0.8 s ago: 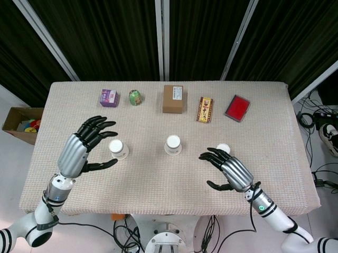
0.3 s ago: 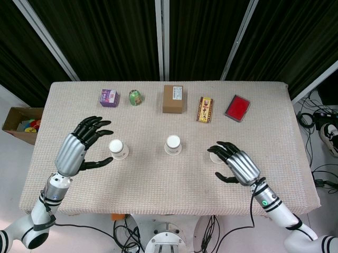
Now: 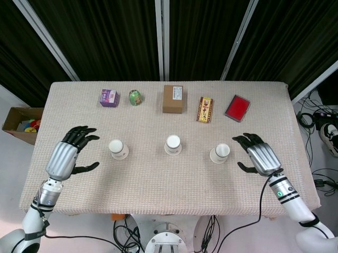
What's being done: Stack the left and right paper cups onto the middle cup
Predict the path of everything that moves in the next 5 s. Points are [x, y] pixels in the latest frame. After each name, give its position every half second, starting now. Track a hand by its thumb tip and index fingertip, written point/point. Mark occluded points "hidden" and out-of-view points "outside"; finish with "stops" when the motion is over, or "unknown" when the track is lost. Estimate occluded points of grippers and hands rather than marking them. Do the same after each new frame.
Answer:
white paper cup: [220, 153] [220, 153] [213, 148] [186, 140] [176, 140] [174, 144] stops
white paper cup: [118, 149] [118, 149] [118, 149] [118, 149] [118, 149] [118, 149] [118, 149] [118, 149] [119, 149] [132, 141] [167, 139]
left robot hand: [99, 163]/[99, 138] [90, 165]/[88, 140] [87, 166]/[84, 140] [84, 166]/[80, 141] [84, 166]/[80, 142] [85, 167]/[83, 142] [96, 165]/[98, 139] [107, 161]/[113, 137] [114, 156]/[120, 137] [127, 147]/[132, 130] [161, 144]/[168, 127]
right robot hand: [238, 162]/[232, 138] [231, 161]/[224, 139] [222, 153]/[216, 137] [196, 144]/[189, 129] [184, 142]/[176, 128] [181, 147]/[169, 129] [216, 144]/[209, 115] [239, 148]/[235, 117] [246, 151]/[244, 120] [253, 153]/[254, 121] [269, 157]/[275, 124]

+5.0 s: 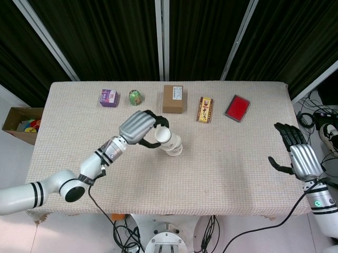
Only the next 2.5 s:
white paper cup: [167, 139] [177, 137] [176, 140] [175, 143] stops
left robot hand: [161, 144]/[168, 127] [173, 142]/[182, 126] [172, 145]/[181, 129] [163, 144]/[172, 124] [117, 143]/[122, 116] [68, 148]/[66, 122]
right robot hand: [269, 157]/[275, 124] [270, 158]/[276, 125] [271, 159]/[278, 126] [272, 159]/[279, 127] [277, 157]/[284, 126] [282, 157]/[290, 126]

